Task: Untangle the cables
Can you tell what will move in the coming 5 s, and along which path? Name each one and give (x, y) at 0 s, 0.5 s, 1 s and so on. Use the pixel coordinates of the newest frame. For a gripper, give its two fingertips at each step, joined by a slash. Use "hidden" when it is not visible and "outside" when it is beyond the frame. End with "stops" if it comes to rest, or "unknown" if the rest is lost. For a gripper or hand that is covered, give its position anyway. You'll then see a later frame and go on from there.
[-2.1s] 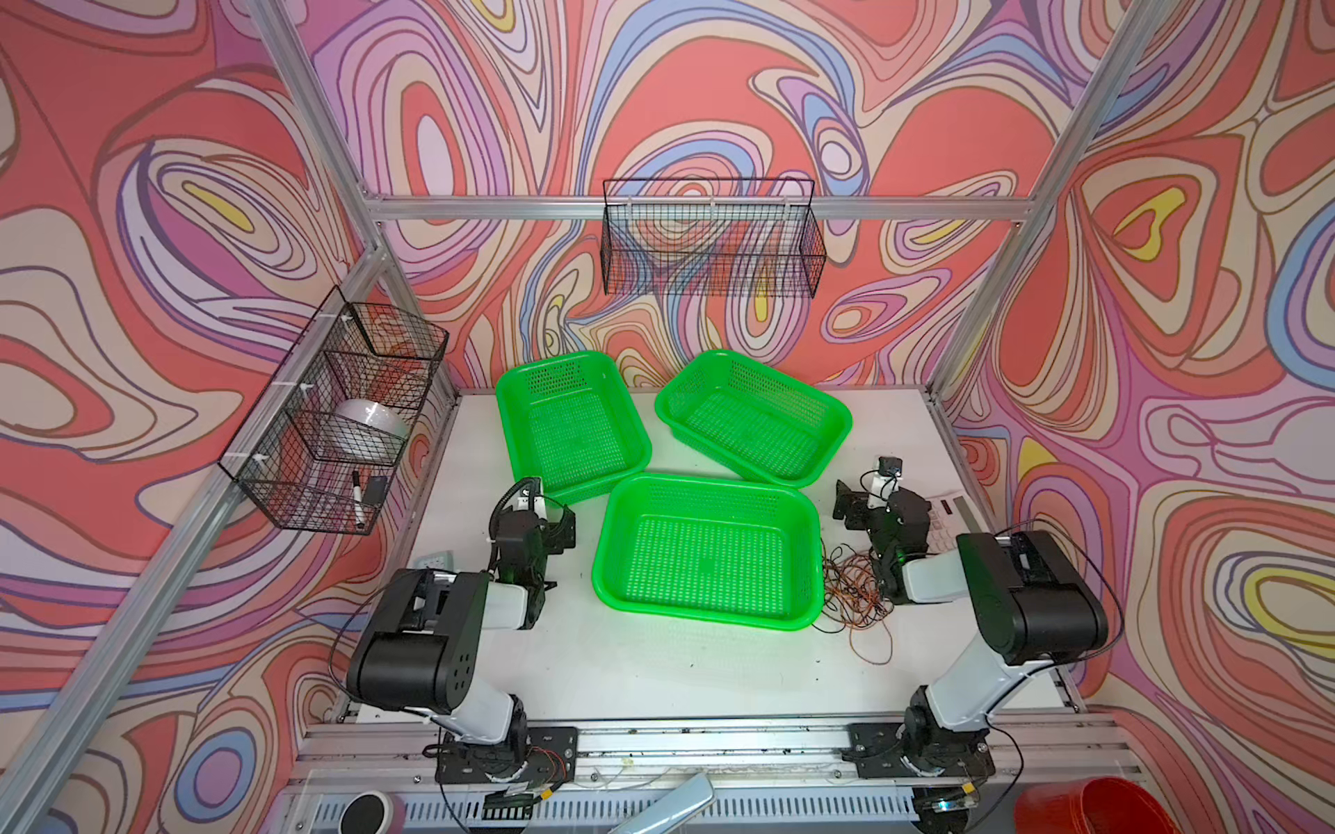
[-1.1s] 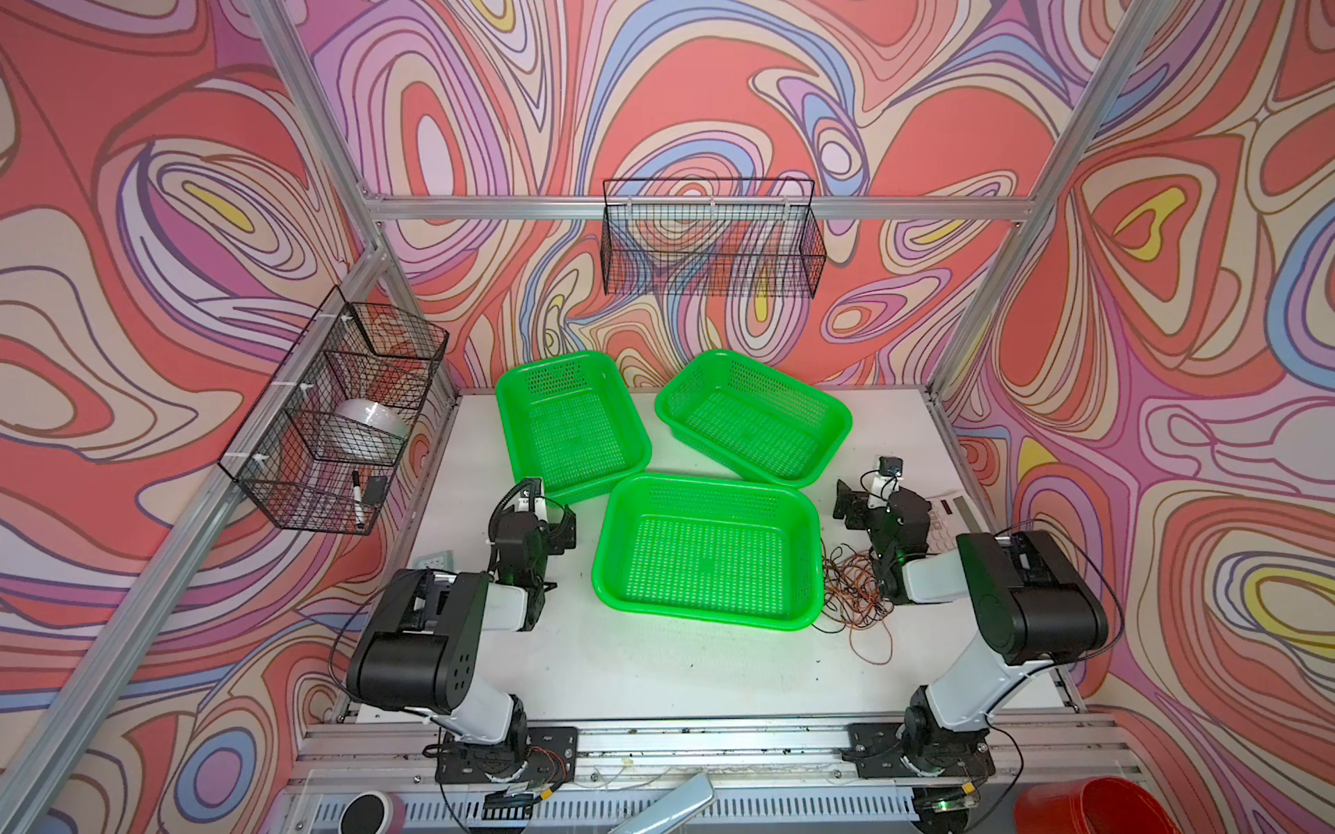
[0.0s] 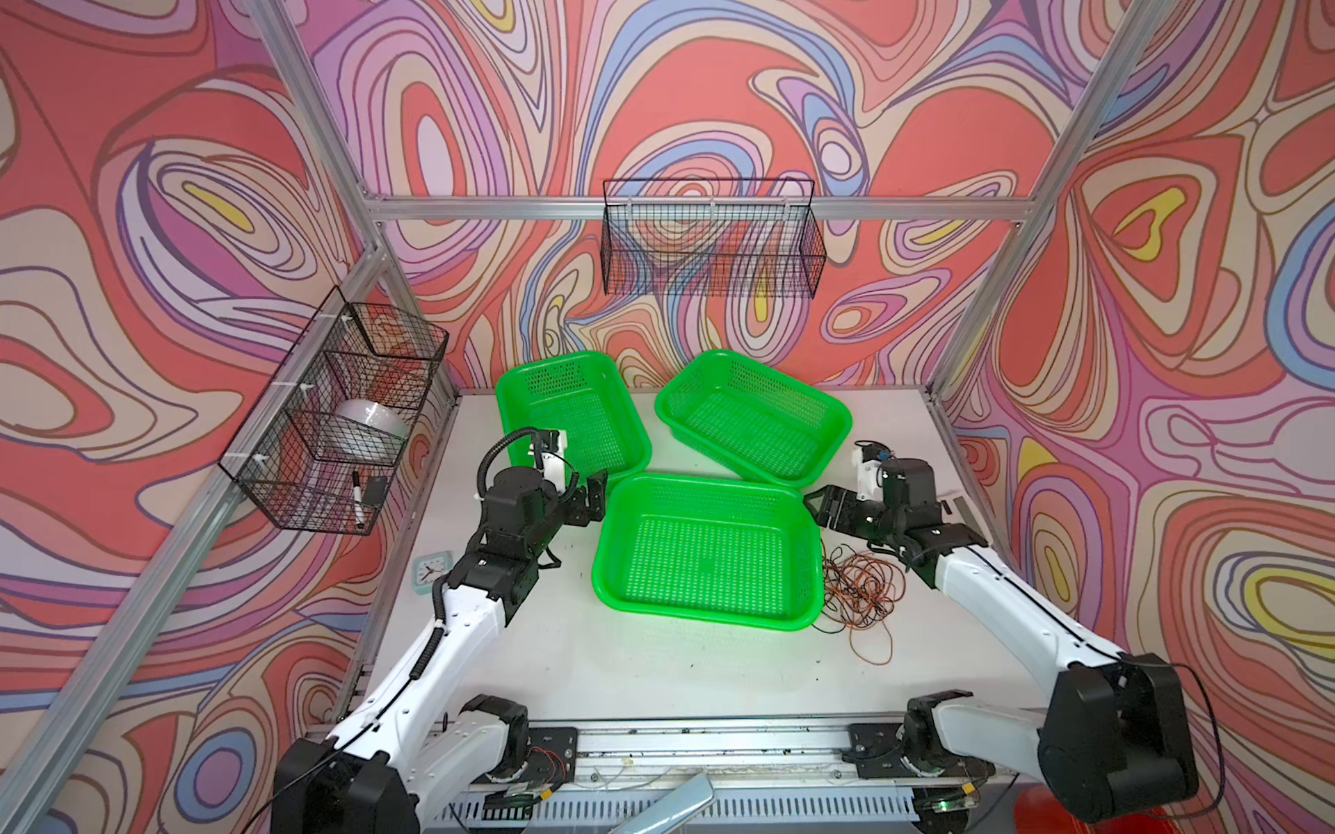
green plastic basket: (709, 550) (662, 556) (649, 561) stops
red cable: (859, 598) (859, 598) (859, 598) (859, 600) (858, 606) (847, 571) (836, 531) (824, 490) (819, 468) (820, 464) (821, 482)
black cable: (847, 588) (847, 588) (847, 588) (846, 589) (845, 594) (839, 571) (833, 544) (826, 517) (826, 502) (825, 494) (822, 507)
orange cable: (853, 590) (853, 590) (853, 590) (852, 591) (849, 596) (841, 575) (833, 550) (824, 525) (819, 510) (819, 503) (817, 515)
robot's left gripper: (556, 467)/(604, 471) (586, 480)/(634, 490) (602, 478)/(649, 490) (649, 484)/(693, 507) (663, 479)/(706, 507) (686, 471)/(728, 502) (725, 481)/(764, 511) (743, 491)/(783, 511) (754, 496)/(792, 502) (769, 483)/(791, 484) (785, 475)/(786, 475)
robot's right gripper: (806, 498)/(837, 507) (732, 530)/(758, 534) (752, 510)/(795, 512) (800, 571)/(852, 575) (807, 592)/(845, 595) (811, 580)/(812, 580) (811, 535)/(811, 535) (820, 506)/(820, 506) (821, 486)/(821, 486) stops

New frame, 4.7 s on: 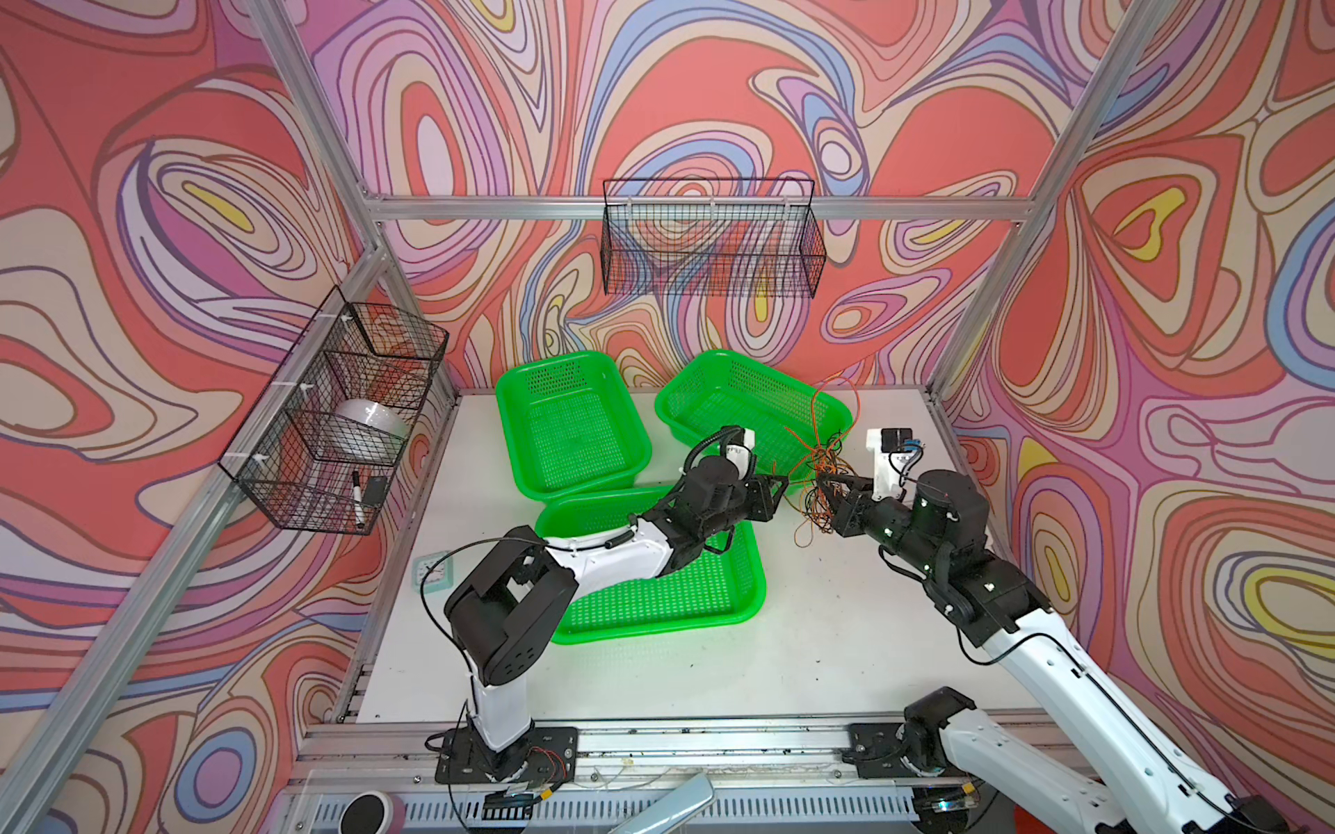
red cable: (822, 463) (820, 491) (807, 514) (796, 526) (801, 516) (805, 502) (800, 504) (801, 508) (809, 506) (825, 497) (821, 490)
black cable: (826, 492) (820, 514) (805, 538) (792, 551) (790, 543) (797, 528) (791, 530) (794, 532) (801, 530) stops
orange cable: (820, 500) (815, 523) (804, 542) (792, 551) (792, 543) (798, 528) (791, 532) (797, 533) (806, 528) stops
robot's left gripper: (774, 480)/(787, 480) (785, 475)/(786, 475) (805, 447)/(806, 448) (833, 419)/(834, 420) (846, 404)/(847, 405) (760, 438)/(797, 465) (799, 471)/(828, 495) (825, 464)/(826, 465) (844, 448)/(845, 449) (864, 427)/(866, 428) (860, 383)/(862, 384)
robot's right gripper: (820, 476)/(820, 476) (825, 480)/(825, 480) (838, 506)/(867, 515) (802, 506)/(828, 502) (812, 494)/(812, 494) (816, 461)/(816, 461) (808, 460)/(808, 460) (834, 463)/(861, 467) (812, 500)/(837, 506) (822, 523)/(822, 523) (820, 534)/(821, 535)

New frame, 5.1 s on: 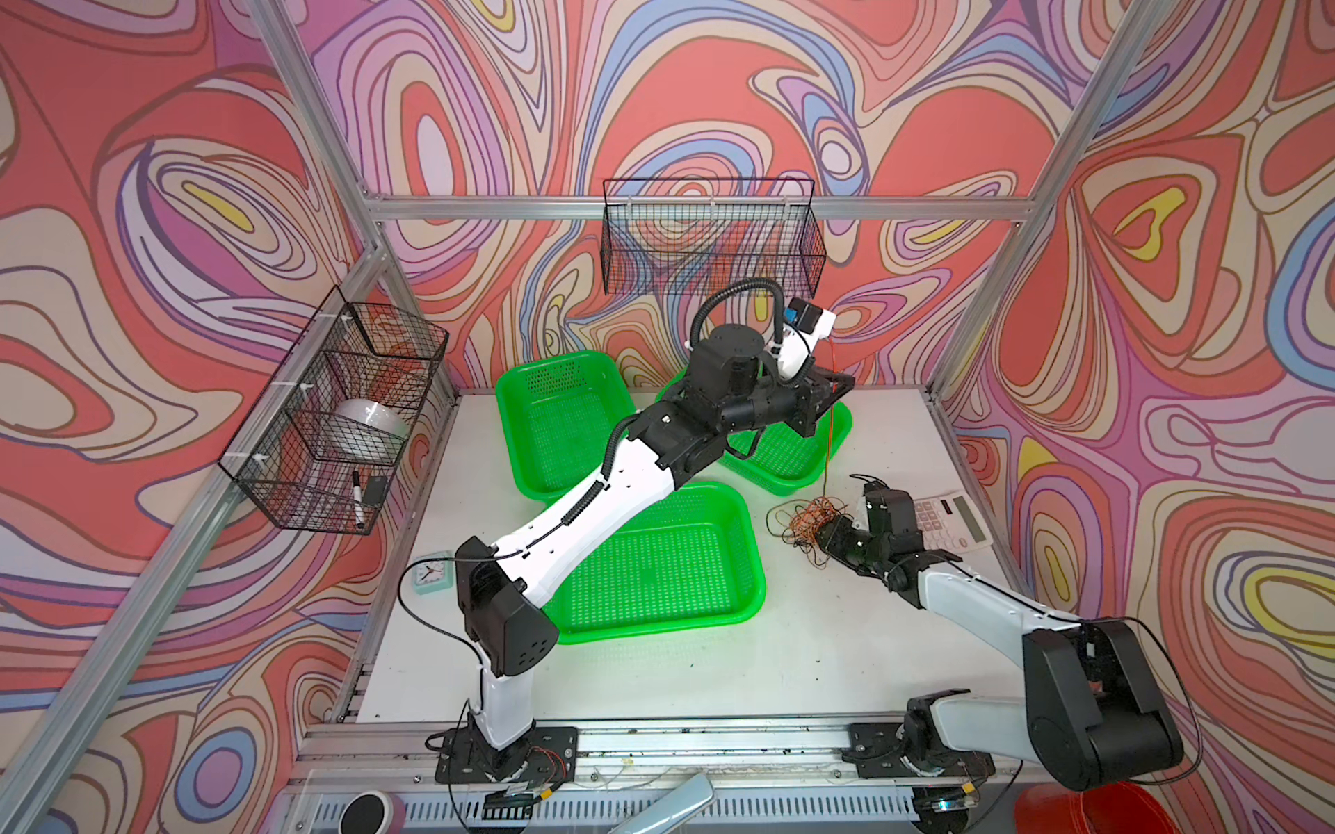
red cable: (820, 488) (813, 484) (811, 490) (810, 487) (807, 488) (809, 494) (805, 498) (806, 489) (805, 480) (803, 456) (805, 454)
black cable: (805, 528) (800, 528) (799, 533) (802, 522) (801, 523) (807, 525) (793, 530) (798, 522) (795, 517) (793, 491) (780, 489)
orange cable: (811, 528) (805, 524) (803, 528) (805, 518) (801, 517) (805, 523) (797, 525) (801, 516) (798, 509) (792, 497) (793, 499)
robot's left gripper: (854, 381)/(855, 382) (858, 372)/(859, 373) (859, 375)/(860, 376) (800, 384)/(839, 405) (775, 433)/(805, 454) (803, 459)/(819, 474) (823, 471)/(824, 472) (818, 460)/(820, 461) (824, 446)/(825, 446) (832, 406)/(834, 406) (843, 360)/(844, 361)
robot's right gripper: (816, 533)/(823, 538) (828, 495)/(852, 501) (799, 483)/(816, 478) (821, 456)/(821, 456) (816, 458)/(816, 458) (815, 457)/(815, 457) (811, 452)/(811, 452) (829, 473)/(847, 474) (815, 493)/(815, 493) (788, 530)/(788, 530) (796, 559)/(796, 559)

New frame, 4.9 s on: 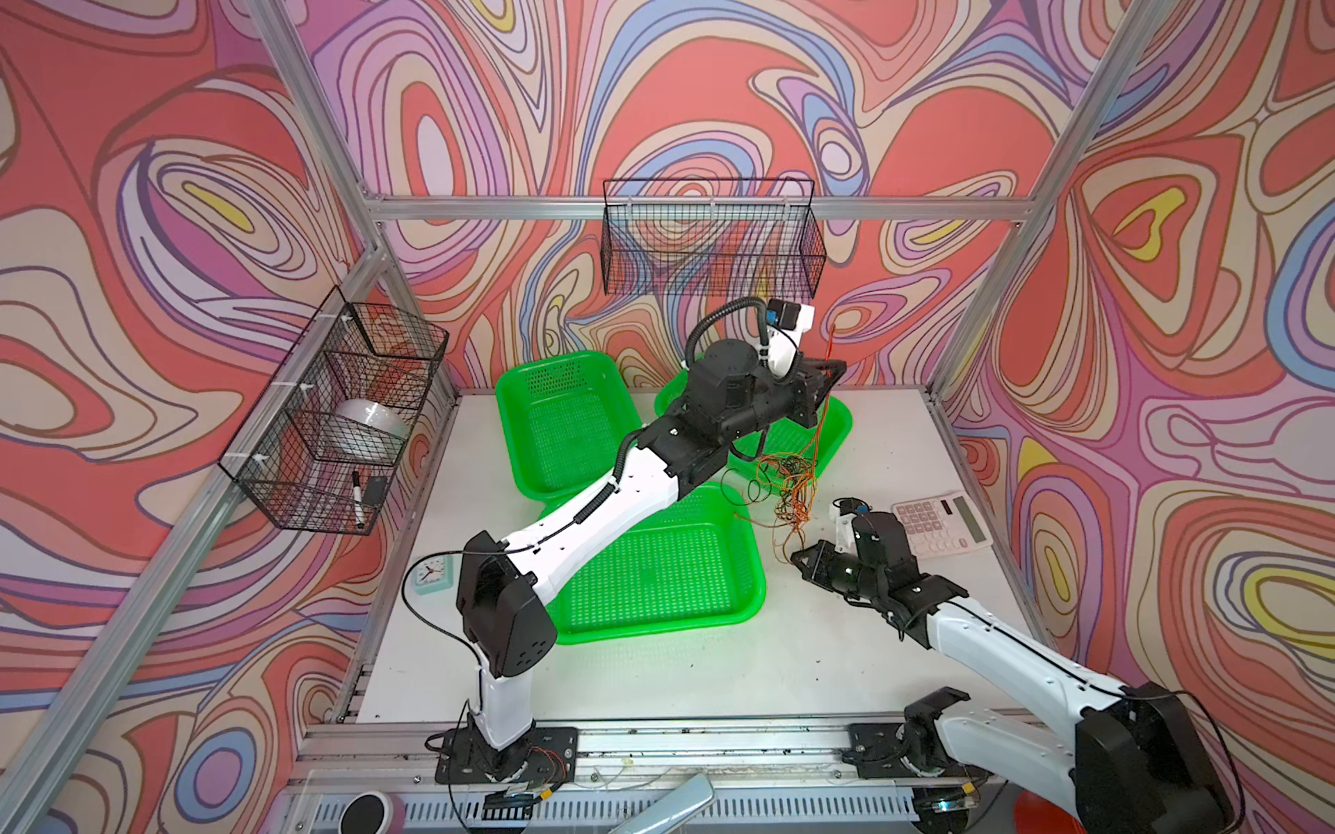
red cable: (803, 452) (820, 463) (836, 474) (843, 480) (845, 482) (838, 469) (817, 471) (803, 480) (814, 485) (816, 486) (825, 488)
black cable: (778, 488) (794, 499) (809, 509) (819, 511) (823, 515) (818, 526) (823, 540) (790, 544) stops
orange cable: (791, 498) (806, 506) (822, 514) (824, 522) (827, 532) (830, 545) (825, 561) (799, 554) stops
robot's left gripper: (843, 365)/(844, 366) (848, 370)/(849, 371) (867, 387)/(869, 388) (885, 401)/(887, 401) (882, 379)/(884, 379) (843, 348)/(844, 348) (834, 373)/(835, 374) (838, 367)/(839, 368) (857, 360)/(858, 361) (861, 367)/(862, 368) (870, 366)/(872, 367)
robot's right gripper: (792, 557)/(792, 557) (813, 540)/(831, 547) (817, 493)/(841, 497) (824, 515)/(824, 515) (821, 537)/(821, 537) (830, 554)/(830, 554) (833, 525)/(850, 531) (814, 517)/(834, 519) (796, 506)/(812, 503) (792, 493)/(808, 489) (793, 492)/(813, 491)

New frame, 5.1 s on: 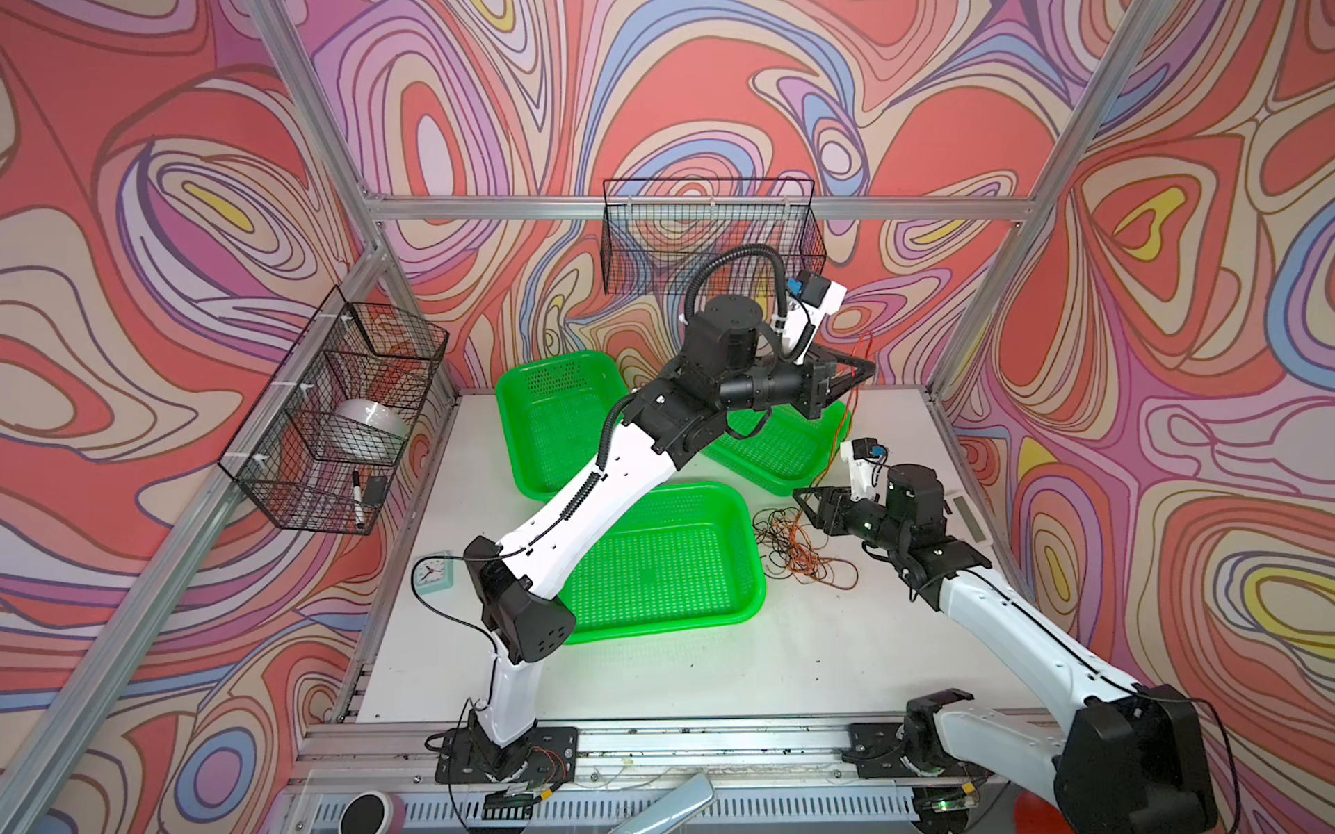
red cable: (826, 488) (829, 477) (818, 469) (800, 470) (793, 477) (791, 489) (795, 505) (796, 511) (799, 495) (821, 460) (834, 430)
orange cable: (805, 555) (804, 547) (805, 539) (808, 532) (808, 531) (808, 532) (810, 532) (814, 530) (811, 517) (797, 517) (786, 517)
robot's left gripper: (873, 369)/(874, 369) (866, 387)/(882, 396) (748, 398)/(792, 417) (708, 432)/(753, 447) (664, 422)/(706, 427) (728, 449)/(764, 460) (770, 486)/(796, 500) (792, 497)/(803, 503) (796, 485)/(797, 485) (777, 501)/(778, 501) (768, 495)/(797, 508)
robot's right gripper: (794, 492)/(813, 492) (802, 483)/(802, 483) (812, 475)/(812, 475) (819, 463)/(819, 463) (824, 457)/(824, 457) (818, 465)/(818, 465) (816, 464)/(816, 464) (814, 464)/(814, 464) (829, 454)/(829, 454) (897, 397)/(897, 397) (886, 381)/(886, 381)

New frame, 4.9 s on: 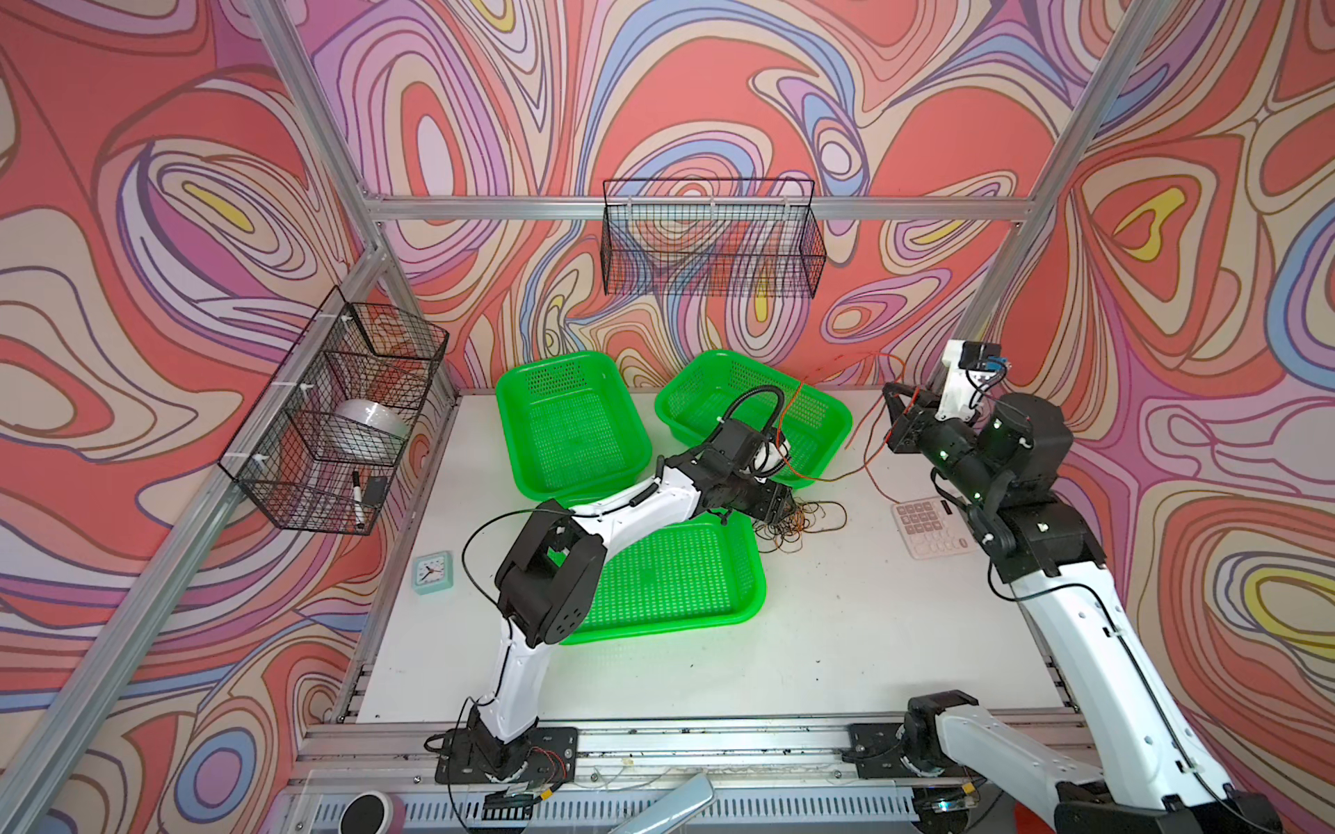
green plastic basket: (649, 561) (649, 561) (649, 561) (649, 561) (649, 561) (641, 562) (621, 565) (608, 568) stops
red cable: (839, 432) (818, 423) (782, 417) (758, 418) (753, 426) stops
black cable: (795, 523) (795, 523) (793, 522) (793, 521) (793, 521) (790, 522) (784, 524) (776, 525) (767, 524) (763, 529) (759, 533)
orange cable: (786, 517) (784, 519) (783, 518) (782, 517) (782, 517) (781, 518) (776, 520) (774, 521) (774, 523) (772, 532) (770, 541)
robot's left gripper: (770, 499)/(796, 509) (753, 474)/(787, 493) (704, 472)/(738, 489) (698, 468)/(733, 485) (707, 476)/(742, 494) (753, 522)/(784, 543) (755, 529)/(784, 551) (725, 525)/(756, 551) (718, 461)/(749, 480) (729, 468)/(758, 485) (749, 481)/(771, 494)
robot's right gripper: (887, 386)/(887, 386) (857, 360)/(857, 360) (806, 355)/(806, 355) (763, 406)/(784, 406) (792, 401)/(826, 401) (790, 497)/(821, 500) (788, 501)/(820, 506) (775, 505)/(806, 508) (765, 509)/(776, 509) stops

